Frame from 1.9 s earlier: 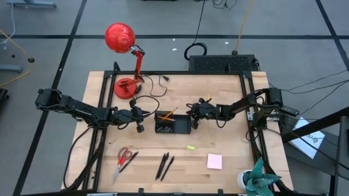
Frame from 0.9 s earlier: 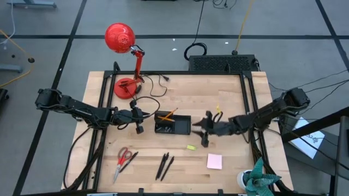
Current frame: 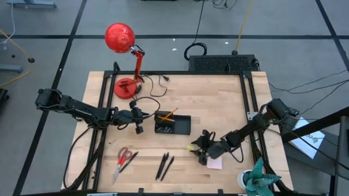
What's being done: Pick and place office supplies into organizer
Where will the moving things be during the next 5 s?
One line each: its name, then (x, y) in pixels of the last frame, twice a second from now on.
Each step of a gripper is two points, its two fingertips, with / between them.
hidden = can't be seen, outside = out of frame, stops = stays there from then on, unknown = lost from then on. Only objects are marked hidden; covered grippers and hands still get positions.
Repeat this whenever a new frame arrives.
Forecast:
yellow eraser: (191, 148) (191, 148) (191, 147) (185, 143) (178, 140) (172, 136) (170, 133) (168, 129) stops
robot's right gripper: (189, 150)/(191, 143) (190, 149)/(192, 143) (190, 148)/(190, 147) (186, 144)/(186, 142) (183, 141)/(184, 140) (171, 136)/(171, 135) (162, 130)/(162, 129) (165, 127)/(166, 125) (166, 128)/(166, 126) (165, 129)/(166, 126) (164, 133)/(164, 132)

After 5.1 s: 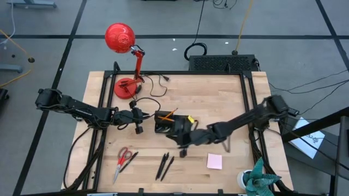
robot's left gripper: (149, 114)/(150, 116) (149, 114)/(150, 116) (149, 114)/(150, 116) (150, 116)/(151, 117) (150, 116)/(151, 117) (150, 116)/(150, 117) (153, 114)/(153, 116) (152, 120)/(152, 121) (142, 145)/(142, 147) (134, 158)/(134, 159) (136, 150)/(138, 157)
robot's right gripper: (166, 134)/(166, 134) (182, 139)/(182, 139) (196, 128)/(196, 128) (199, 127)/(199, 127) (204, 120)/(204, 120) (217, 116)/(217, 116) (218, 115)/(218, 115) (219, 107)/(219, 107) (219, 107)/(219, 107) (220, 106)/(220, 106) (221, 105)/(221, 105)

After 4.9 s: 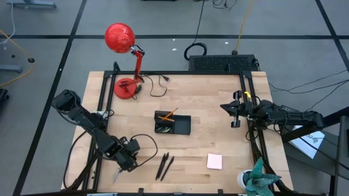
robot's left gripper: (134, 153)/(136, 159) (134, 149)/(137, 156) (134, 148)/(136, 155) (135, 150)/(136, 154) (146, 152)/(146, 153) (166, 140)/(166, 141) (177, 113)/(177, 114) (178, 114)/(178, 116) (174, 116)/(174, 117) (173, 115)/(173, 116) (173, 113)/(172, 117)

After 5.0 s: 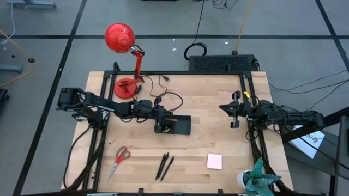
black pen: (160, 167) (160, 167) (160, 167) (160, 167) hidden hidden hidden hidden hidden (140, 164) (140, 164)
black pen: (164, 165) (164, 165) (164, 165) (164, 165) hidden hidden hidden hidden hidden hidden (143, 163)
black pen: (167, 168) (167, 168) (167, 168) (167, 168) hidden hidden hidden hidden hidden (142, 169) (142, 169)
robot's left gripper: (173, 113)/(172, 117) (165, 110)/(166, 115) (162, 148)/(162, 149) (170, 161)/(170, 161) (171, 169)/(171, 169) (161, 168)/(161, 168) (156, 168)/(156, 168) (155, 169)/(155, 170) (153, 174)/(153, 174) (146, 153)/(146, 153) (144, 151)/(146, 157)

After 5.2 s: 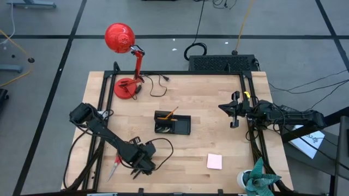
robot's left gripper: (144, 151)/(147, 157) (141, 150)/(144, 156) (141, 149)/(144, 155) (141, 149)/(146, 154) (143, 151)/(147, 156) (142, 153)/(146, 158) (143, 152)/(145, 155) (149, 152)/(150, 154) (155, 149)/(155, 151) (167, 144)/(168, 146) (176, 130)/(176, 131)

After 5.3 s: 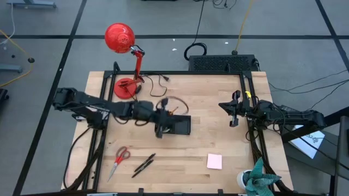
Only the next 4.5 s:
robot's left gripper: (179, 120)/(179, 121) (173, 111)/(173, 113) (172, 112)/(172, 113) (172, 112)/(172, 113) (171, 110)/(171, 112) (171, 110)/(172, 111) (174, 110)/(174, 111) (174, 112)/(175, 114) (174, 111)/(175, 119) (166, 111)/(167, 119)

